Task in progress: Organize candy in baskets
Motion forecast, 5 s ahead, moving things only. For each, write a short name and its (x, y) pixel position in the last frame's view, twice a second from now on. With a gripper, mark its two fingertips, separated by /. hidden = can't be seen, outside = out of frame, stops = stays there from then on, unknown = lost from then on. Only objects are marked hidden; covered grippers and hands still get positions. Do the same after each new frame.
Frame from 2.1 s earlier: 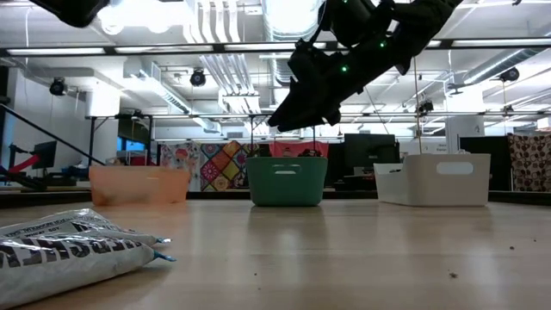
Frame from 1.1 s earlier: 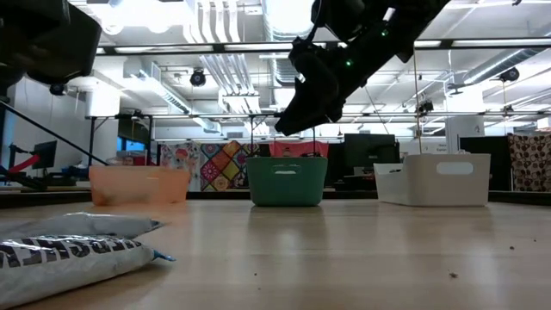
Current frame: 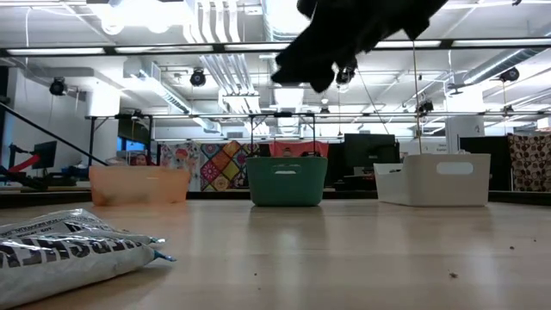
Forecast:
white Hershey's candy bar: hidden hidden (197, 10) (199, 9) (201, 9) (203, 8) (208, 5) (213, 2) (264, 61) (385, 111) hidden
robot's left gripper: outside outside outside outside outside outside outside outside outside (221, 14)/outside (220, 15)/outside
robot's right gripper: (277, 64)/(273, 79) outside outside outside outside outside outside outside outside (384, 94)/(384, 93) (403, 115)/(409, 112)

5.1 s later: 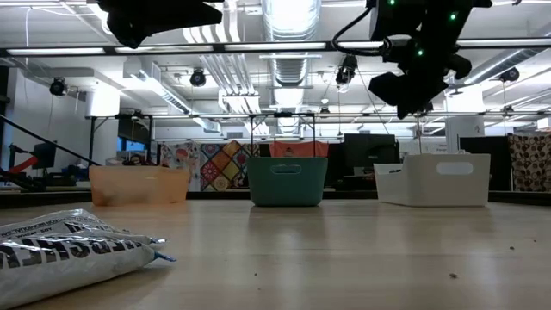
white Hershey's candy bar: (64, 234) (64, 234) (64, 234) (64, 235) (64, 235) (73, 216) (121, 118) (169, 20) (210, 28) (248, 64) (260, 73)
robot's left gripper: (220, 15)/outside (169, 37)/(159, 3) (61, 74)/(63, 20) (56, 144)/(61, 126) (70, 191)/(78, 190) (77, 208)/(83, 208) (93, 215)/(93, 215) (209, 14)/(209, 14) (229, 21)/(229, 21) (251, 61)/(251, 61) (257, 63)/(257, 63)
robot's right gripper: (402, 115)/(411, 111) (392, 90)/(402, 90) (422, 75)/(423, 82) (429, 65)/(429, 74) (431, 63)/(430, 73) (430, 63)/(430, 73) (432, 66)/(431, 75) (381, 43)/(376, 55) outside/(330, 12) (277, 37)/(286, 48) (267, 55)/(270, 62)

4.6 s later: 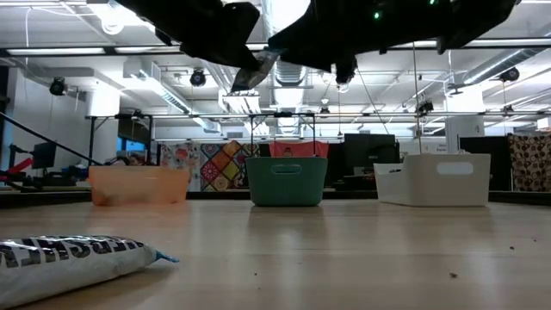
white Hershey's candy bar: (256, 71) (262, 74) (281, 82) (345, 105) (406, 131) hidden hidden hidden hidden hidden hidden
robot's left gripper: (254, 64)/(254, 64) (257, 63)/(257, 63) (259, 62)/(264, 62) (224, 68)/(227, 68) (200, 36)/(200, 34) (193, 39)/(193, 36) (195, 65)/(196, 61) (202, 84)/(203, 81) stops
robot's right gripper: (271, 44)/(281, 56) (267, 55)/(269, 59) (279, 61)/(279, 61) (346, 92)/(347, 92) (406, 117)/(407, 117) (410, 137)/(415, 135) (394, 110)/(400, 114) (495, 89)/(486, 98) outside outside outside

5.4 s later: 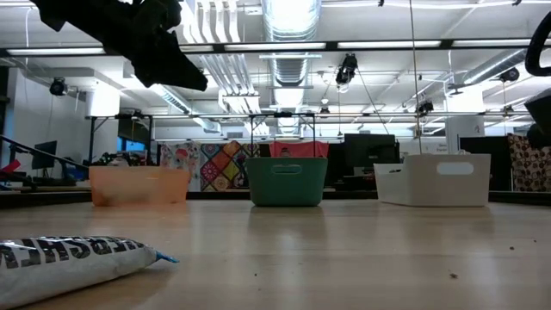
small dark brown wrapped candy: hidden (467, 121) (295, 48) (277, 42) (249, 176) (240, 210) (236, 210) (232, 197) (230, 175) (218, 156) (169, 147)
robot's left gripper: (204, 87)/(205, 84) (224, 69)/(224, 64) (260, 47)/(260, 39) (266, 42)/(264, 24) (267, 38)/(267, 32) (230, 123)/(229, 122) (237, 176)/(226, 180) (241, 210)/(228, 217) (234, 219)/(232, 221) (217, 151)/(215, 151) (157, 132)/(158, 132)
robot's right gripper: outside (429, 85)/(429, 85) (301, 49)/(301, 49) (277, 37)/(277, 37) (277, 45)/(277, 45) (307, 102)/(307, 102) stops

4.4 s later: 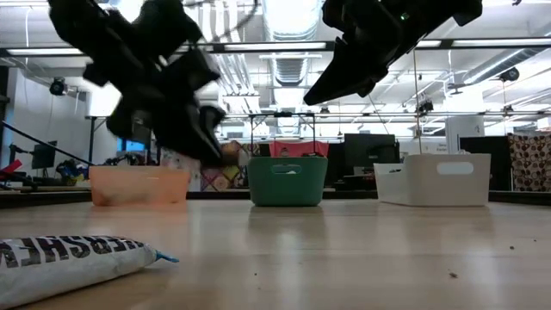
white Hershey's candy bar: (62, 267) (62, 267) (62, 267) (62, 267) (62, 267) (62, 267) (60, 267) (52, 269) (43, 270) (45, 257) (59, 220)
small dark brown wrapped candy: (227, 158) (178, 149) (139, 142) hidden hidden hidden hidden hidden hidden hidden hidden
robot's left gripper: (224, 169)/(222, 170) (166, 129)/(167, 129) (145, 148)/(148, 149) (143, 150)/(151, 151) (164, 136)/(167, 131) (133, 103)/(128, 84) (108, 130)/(98, 108) (82, 171)/(46, 165) (37, 194)/outside outside outside
robot's right gripper: (306, 101)/(307, 101) (306, 101)/(307, 101) (307, 102)/(307, 102) (315, 107)/(315, 107) (362, 113)/(362, 113) (408, 109)/(408, 109) (497, 93)/(497, 94) (542, 80)/(541, 81) (544, 80)/(543, 81) (540, 82)/(539, 82) (530, 90)/(529, 91)

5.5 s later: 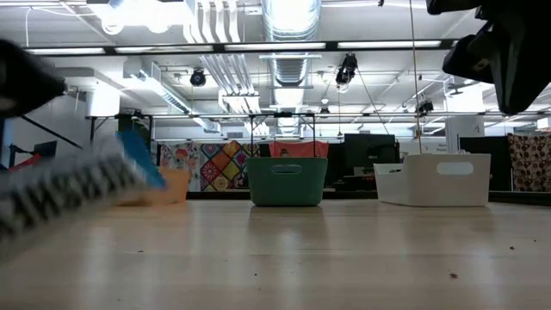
white Hershey's candy bar: (62, 191) hidden hidden hidden hidden hidden hidden hidden hidden hidden (410, 134)
robot's left gripper: outside outside outside (242, 11)/(242, 10) (247, 21)/(247, 21) (256, 10)/(257, 9) (261, 7)/(261, 6) (260, 8)/(262, 5) (257, 18)/(260, 14) (253, 34)/(258, 26) (253, 31)/(259, 23)
robot's right gripper: (519, 107)/(518, 107) (410, 48)/(409, 49) outside outside outside outside outside outside outside (314, 30)/(314, 30) (402, 119)/(402, 119)

